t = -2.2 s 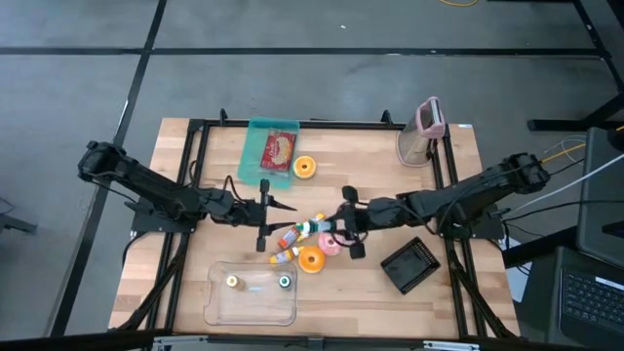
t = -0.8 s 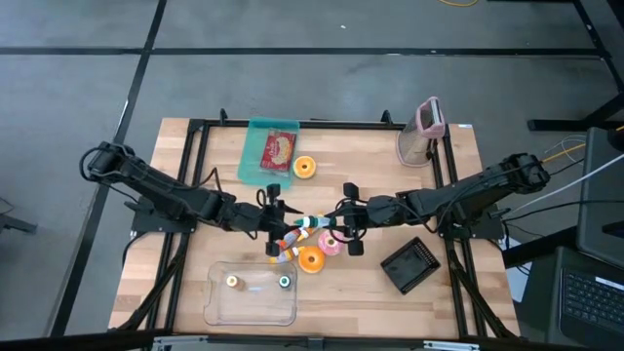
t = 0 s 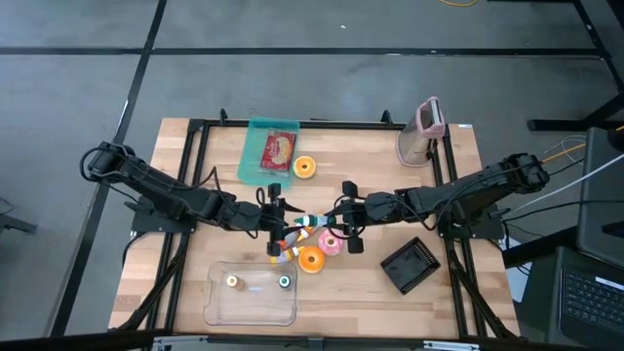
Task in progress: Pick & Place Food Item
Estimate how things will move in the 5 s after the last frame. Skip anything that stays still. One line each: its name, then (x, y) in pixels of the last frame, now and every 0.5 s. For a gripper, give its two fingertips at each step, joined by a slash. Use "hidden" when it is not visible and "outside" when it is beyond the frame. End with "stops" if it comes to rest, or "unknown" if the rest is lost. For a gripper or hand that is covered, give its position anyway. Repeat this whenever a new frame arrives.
green-capped paint bottle: (316, 221) (316, 222) (317, 224) (316, 222) (315, 221) (313, 217) (302, 222) (282, 233) (269, 253) (263, 278) hidden
robot's left gripper: (305, 212)/(305, 225) (305, 210)/(306, 225) (307, 215)/(306, 230) (308, 211)/(307, 226) (307, 214)/(307, 224) (305, 213)/(305, 221) (297, 217)/(297, 225) (273, 226)/(272, 235) (262, 244)/(261, 252) (258, 269)/(257, 277) (247, 287)/(246, 295)
robot's right gripper: (324, 226)/(323, 218) (324, 226)/(323, 219) (324, 227)/(323, 219) (324, 227)/(323, 219) (324, 227)/(323, 219) (323, 227)/(323, 213) (321, 209)/(322, 187) (321, 196)/(322, 174) stops

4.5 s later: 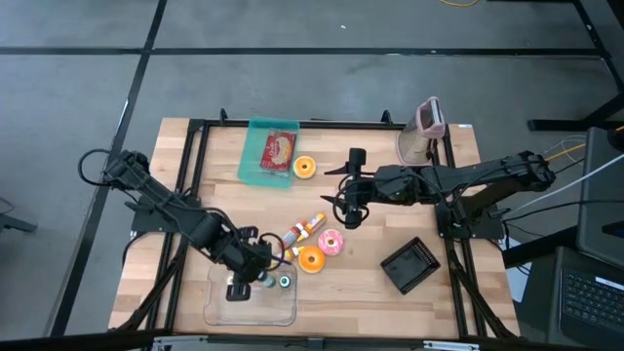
green-capped paint bottle: (263, 278) hidden hidden hidden hidden hidden hidden hidden hidden (223, 310) (223, 310)
robot's left gripper: (258, 269)/(257, 277) (247, 287)/(246, 295) (236, 298)/(237, 306) (221, 312)/(224, 319) (218, 308)/(222, 315) (217, 303)/(220, 310) (217, 305)/(221, 313) (222, 302)/(228, 316) (256, 254)/(261, 270) (271, 202)/(277, 214) (279, 211)/(285, 222)
robot's right gripper: (321, 196)/(322, 174) (321, 193)/(322, 171) (321, 189)/(322, 167) (320, 189)/(320, 168) (320, 190)/(320, 168) (321, 191)/(321, 169) (321, 191)/(321, 169) (321, 190)/(321, 169) (319, 182)/(320, 158) (322, 180)/(324, 158) (329, 190)/(329, 169)

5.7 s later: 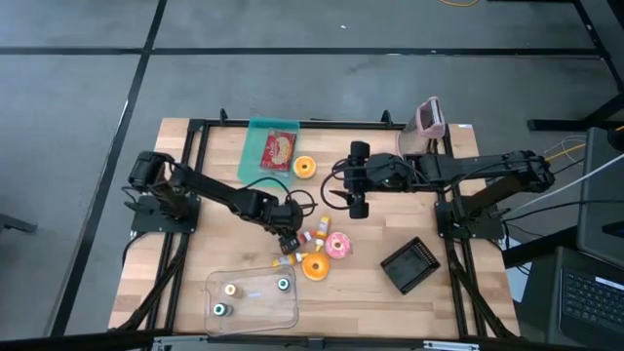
green-capped paint bottle: (223, 310) (223, 310) (231, 285) (240, 266) (249, 257) (251, 255) (252, 255) hidden (252, 255) stops
red-capped paint bottle: (300, 240) (299, 238) (300, 237) (300, 237) (299, 237) (301, 234) (304, 230) (293, 212) (277, 211) (285, 210) (289, 211)
clear plastic tray: (252, 300) (252, 300) (259, 291) (264, 285) stops
green-capped paint bottle: (284, 285) (284, 285) (293, 280) (300, 279) stops
tan-capped paint bottle: (234, 291) (234, 291) (246, 274) (255, 263) (262, 262) (263, 261) (263, 261) hidden (263, 261) stops
robot's left gripper: (289, 226)/(294, 237) (282, 234)/(287, 245) (284, 236)/(289, 247) (283, 234)/(288, 245) (282, 235)/(287, 246) (284, 233)/(288, 241) (287, 224)/(290, 232) (284, 212)/(287, 222) (272, 209)/(277, 220) (281, 207)/(285, 217) (284, 207)/(287, 218)
robot's right gripper: (330, 191)/(331, 170) (330, 191)/(331, 170) (330, 193)/(330, 172) (330, 193)/(330, 172) (330, 193)/(330, 172) (330, 192)/(330, 171) (328, 190)/(328, 169) (317, 187)/(318, 164) (305, 208)/(302, 184) (298, 213)/(294, 189) (298, 214)/(294, 192)

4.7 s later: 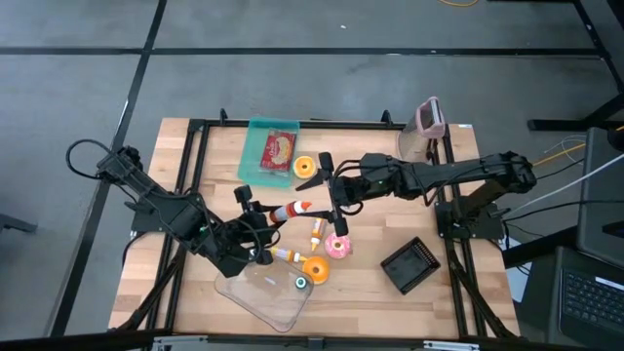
red-capped paint bottle: (289, 212) (290, 210) (290, 210) (292, 213) (296, 224) (304, 217) (307, 216) (306, 214) (302, 208) (301, 197) (312, 199)
robot's left gripper: (283, 207)/(287, 218) (284, 207)/(288, 218) (284, 207)/(287, 218) (286, 208)/(290, 219) (297, 216)/(300, 227) (301, 209)/(305, 219) (313, 207)/(315, 218) (306, 214)/(309, 225) (284, 221)/(289, 237) (250, 198)/(261, 215) (253, 197)/(262, 214)
robot's right gripper: (298, 214)/(293, 191) (298, 213)/(294, 194) (298, 211)/(295, 200) (300, 225)/(291, 198) (301, 234)/(289, 210) (303, 236)/(290, 212) (301, 234)/(289, 213) (297, 228)/(291, 216) (290, 217)/(286, 207) (294, 204)/(292, 194) (311, 208)/(309, 199)

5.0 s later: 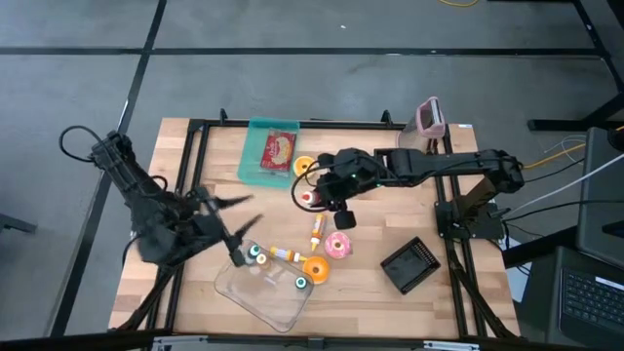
red-capped paint bottle: (312, 199) (313, 204) (312, 205) (310, 206) (309, 207) (310, 207) (309, 207) (306, 206) (297, 209) (274, 232) (259, 263)
robot's left gripper: (253, 197)/(262, 214) (287, 206)/(289, 221) (293, 202)/(294, 217) (302, 199)/(303, 214) (306, 200)/(306, 215) (311, 200)/(311, 215) (311, 203)/(311, 212) (304, 202)/(304, 210) (292, 201)/(293, 210) (268, 215)/(268, 224) (252, 254)/(252, 263)
robot's right gripper: (311, 208)/(309, 199) (311, 213)/(308, 204) (312, 216)/(310, 209) (312, 217)/(310, 209) (311, 217)/(309, 209) (311, 218)/(309, 211) stops

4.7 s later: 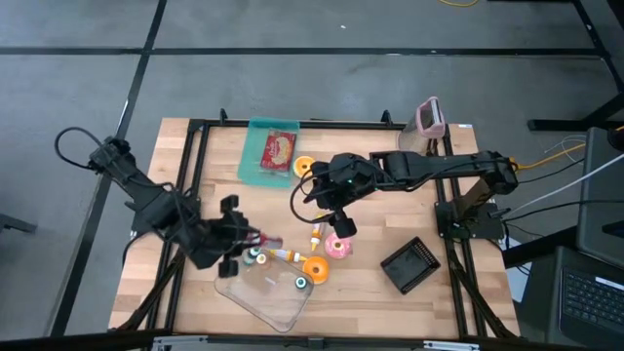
red-capped paint bottle: (265, 241) (255, 278) (249, 297) hidden hidden hidden hidden hidden (248, 292) stops
robot's left gripper: (260, 233)/(260, 242) (250, 270)/(250, 279) (247, 289)/(247, 297) (244, 287)/(245, 295) (244, 286)/(244, 295) (244, 286)/(245, 296) (246, 282)/(247, 294) (258, 254)/(259, 262) (254, 233)/(254, 233) (264, 243)/(264, 243) (257, 240)/(256, 254)

